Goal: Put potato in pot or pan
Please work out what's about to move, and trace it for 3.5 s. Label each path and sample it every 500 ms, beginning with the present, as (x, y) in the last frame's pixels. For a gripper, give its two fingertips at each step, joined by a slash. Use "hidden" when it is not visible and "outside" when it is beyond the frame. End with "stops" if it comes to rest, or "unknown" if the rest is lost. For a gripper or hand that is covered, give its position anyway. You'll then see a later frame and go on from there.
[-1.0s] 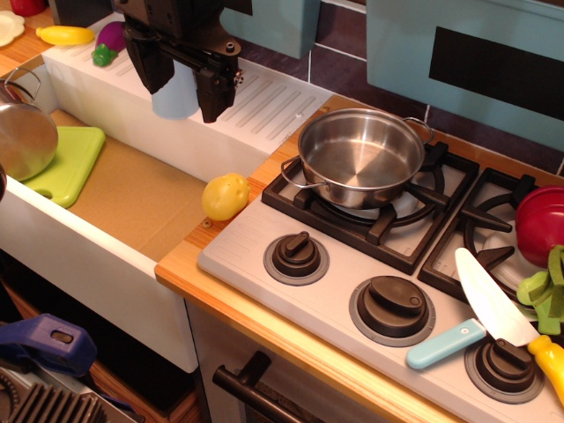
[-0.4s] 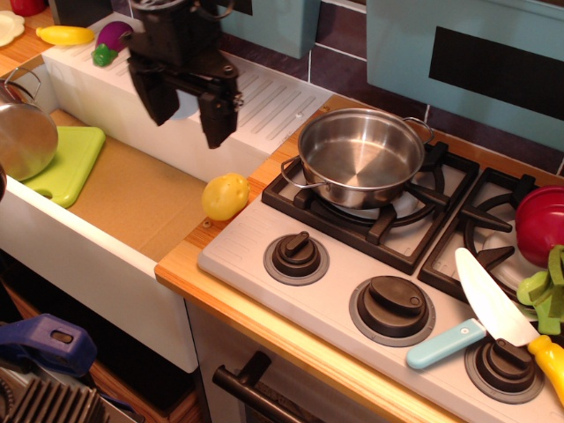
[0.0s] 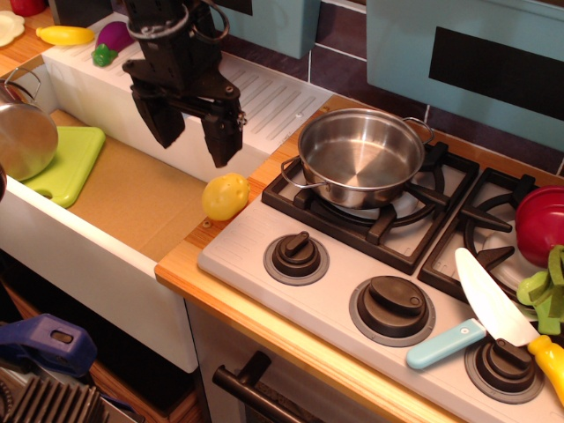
yellow potato: (226, 197) (226, 197) (226, 197) (213, 190) (200, 183) (230, 127) (305, 94) (336, 103)
black robot gripper: (167, 147)/(220, 167) (174, 172)/(227, 189) (184, 195)/(235, 210) (182, 193)/(226, 204) (179, 190)/(216, 199) (208, 132)/(247, 146) (282, 97)/(323, 115) (310, 108)/(355, 123)

